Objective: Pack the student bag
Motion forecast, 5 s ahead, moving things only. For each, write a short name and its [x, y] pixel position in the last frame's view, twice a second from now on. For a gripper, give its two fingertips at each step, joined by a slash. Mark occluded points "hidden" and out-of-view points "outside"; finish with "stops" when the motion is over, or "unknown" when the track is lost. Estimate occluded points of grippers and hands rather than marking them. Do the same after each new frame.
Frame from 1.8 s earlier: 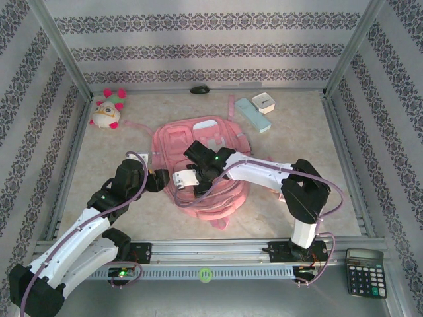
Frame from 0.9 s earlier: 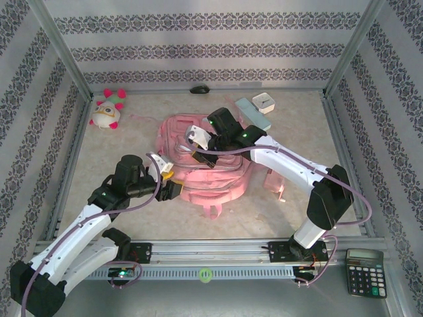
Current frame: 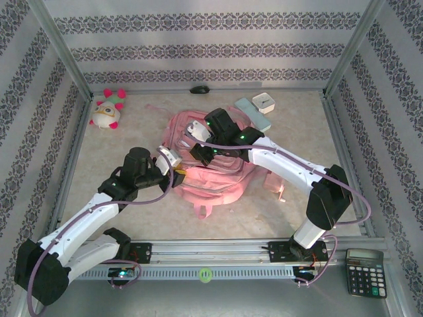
pink backpack: [209, 158] [209, 159] [210, 159] [210, 159] [210, 161] [210, 163] [210, 164] [210, 166] stops
robot's left gripper: [181, 166]/[186, 173] [186, 168]/[189, 174] [187, 165]/[192, 172] [179, 167]/[179, 167] [169, 165]/[169, 165] [172, 171]/[179, 176] [171, 170]/[180, 175] [171, 172]/[171, 172] [172, 175]/[172, 175] [175, 176]/[182, 182] [178, 174]/[180, 175]

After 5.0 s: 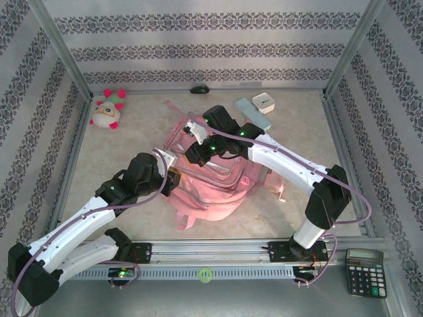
pink backpack: [211, 168] [211, 169] [212, 173] [214, 176] [215, 177] [214, 177] [214, 174] [215, 176] [216, 176] [219, 175] [221, 174]
robot's left gripper: [178, 174]/[180, 175] [177, 175]/[177, 175] [178, 181]/[178, 181] [184, 194]/[184, 194] [188, 198]/[188, 198] [186, 195]/[186, 195] [177, 187]/[177, 187] [186, 192]/[186, 192] [184, 192]/[184, 192] [183, 186]/[183, 186] [182, 182]/[182, 182]
robot's right gripper: [185, 158]/[185, 158] [185, 159]/[185, 159] [190, 162]/[190, 162] [192, 177]/[196, 164] [193, 189]/[197, 175] [197, 187]/[197, 186] [212, 186]/[212, 186] [200, 192]/[201, 177] [199, 184]/[199, 184] [206, 183]/[206, 183] [213, 185]/[213, 184]

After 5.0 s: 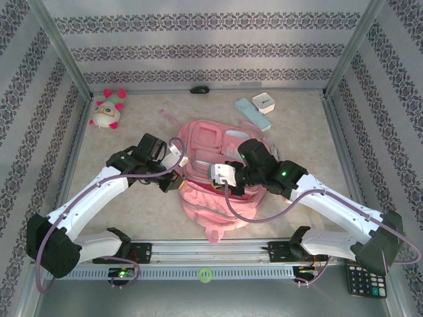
pink backpack: [221, 174] [224, 175] [225, 184] [225, 187] [223, 188] [221, 184] [220, 183] [211, 179] [195, 168] [186, 163] [186, 163]
robot's left gripper: [182, 182]/[182, 182] [185, 178]/[185, 178] [179, 175]/[179, 175] [178, 170]/[178, 170] [170, 150]/[182, 168] [186, 165]/[189, 180] [194, 165]/[196, 189] [198, 165]/[198, 167] [175, 150]/[177, 151] [166, 148]/[168, 150] [169, 150]/[171, 151]
robot's right gripper: [213, 185]/[213, 184] [217, 185]/[217, 185] [216, 194]/[216, 194] [217, 194]/[217, 194] [210, 187]/[210, 186] [202, 180]/[202, 180] [204, 176]/[204, 176] [215, 181]/[216, 167] [251, 160]/[266, 156] [278, 166]/[298, 170] [278, 183]/[300, 189]

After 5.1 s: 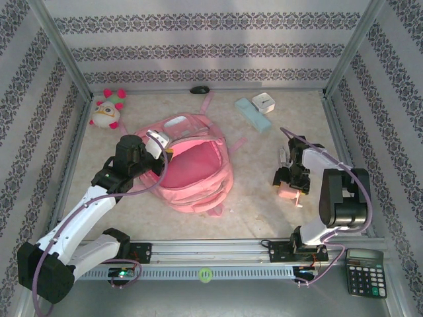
pink crank pencil sharpener: [289, 188] [280, 178] [233, 174] [202, 164] [190, 163] hidden hidden hidden [184, 148] stops
robot's left gripper: [170, 149]/[172, 151] [172, 149]/[174, 150] [178, 148]/[180, 149] [181, 147]/[183, 149] [183, 148]/[184, 149] [184, 149]/[185, 150] [181, 144]/[183, 145] [178, 147]/[180, 149] stops
robot's right gripper: [279, 186]/[297, 192] [270, 173]/[285, 178] [218, 161]/[230, 169] [196, 150]/[209, 164] [196, 166]/[205, 175] [185, 162]/[189, 166] [188, 154]/[196, 160] [237, 134]/[259, 137] [254, 126]/[273, 120] [247, 118]/[267, 116] [227, 129]/[246, 129]

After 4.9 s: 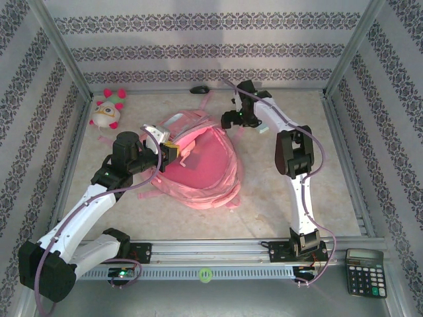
light blue pencil case: [252, 115] [251, 115] [252, 116] [252, 116] [251, 116] [251, 119] [254, 121] [253, 121] [252, 122] [250, 129] [239, 143]
robot's right gripper: [227, 126]/[246, 125] [240, 126]/[259, 127] [249, 122]/[269, 125] [262, 103]/[278, 113] [260, 102]/[271, 111] [249, 122]/[263, 130] [248, 120]/[268, 120] [247, 124]/[263, 125] [247, 127]/[259, 127] [245, 135]/[257, 135] [234, 149]/[247, 149]

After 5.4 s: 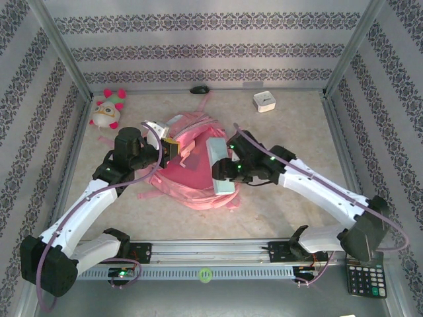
pink backpack: [194, 160] [194, 160] [195, 161] [196, 161] [196, 161] [195, 162] [194, 161] [191, 158] [191, 152] stops
light blue pencil case: [220, 166] [210, 159] [202, 158] [196, 156] [193, 156] hidden hidden hidden hidden hidden hidden
robot's left gripper: [178, 143]/[180, 144] [181, 143]/[182, 144] [182, 143]/[183, 144] [181, 144]/[183, 145] [181, 144]/[183, 145] [182, 151]/[184, 154] [164, 149]/[178, 156] [148, 175]/[164, 175] [162, 181]/[175, 180] [165, 174]/[177, 174] [170, 172]/[172, 172]
robot's right gripper: [216, 174]/[229, 175] [201, 164]/[213, 170] [194, 155]/[208, 164] [193, 165]/[203, 171] [189, 164]/[200, 171] [208, 157]/[219, 164] [206, 177]/[221, 163] [209, 193]/[209, 185] [215, 177]/[215, 174] [216, 179]/[216, 177] [218, 178]/[218, 177]

